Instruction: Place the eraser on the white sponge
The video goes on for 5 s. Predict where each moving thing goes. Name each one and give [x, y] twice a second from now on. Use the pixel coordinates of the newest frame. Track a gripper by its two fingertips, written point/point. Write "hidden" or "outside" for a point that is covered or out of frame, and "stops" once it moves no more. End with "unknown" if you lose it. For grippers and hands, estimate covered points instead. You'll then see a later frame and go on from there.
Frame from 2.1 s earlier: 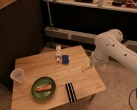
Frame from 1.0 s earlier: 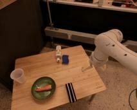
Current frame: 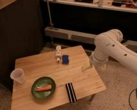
black eraser with white stripes: [71, 93] [71, 93] [71, 93] [71, 93] [71, 93] [71, 93] [71, 93] [71, 93] [72, 91] [73, 87] [74, 83]
robot's right gripper: [101, 69]/[83, 71] [101, 69]/[83, 71] [94, 75]/[78, 77] [86, 83]/[71, 87] [80, 89]/[65, 95] [78, 91]/[64, 97] [76, 92]/[62, 98] [75, 92]/[63, 98] [72, 95]/[69, 96] [71, 93]/[70, 93] [75, 79]/[74, 79]

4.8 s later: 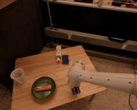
black eraser with white stripes: [74, 85] [73, 79] [73, 73] [72, 68] [70, 63] [69, 60] [68, 58] [67, 57] [67, 56] [67, 58] [66, 59]
robot's right gripper: [74, 85]/[73, 85] [76, 75]/[75, 76] [73, 73]/[72, 73] [68, 69]/[67, 69] [68, 65]/[68, 65] [67, 62]/[66, 62] [66, 60]/[66, 60] [66, 59]/[66, 59] [66, 59]/[65, 59] [68, 61]/[62, 61] [70, 60]/[59, 62]

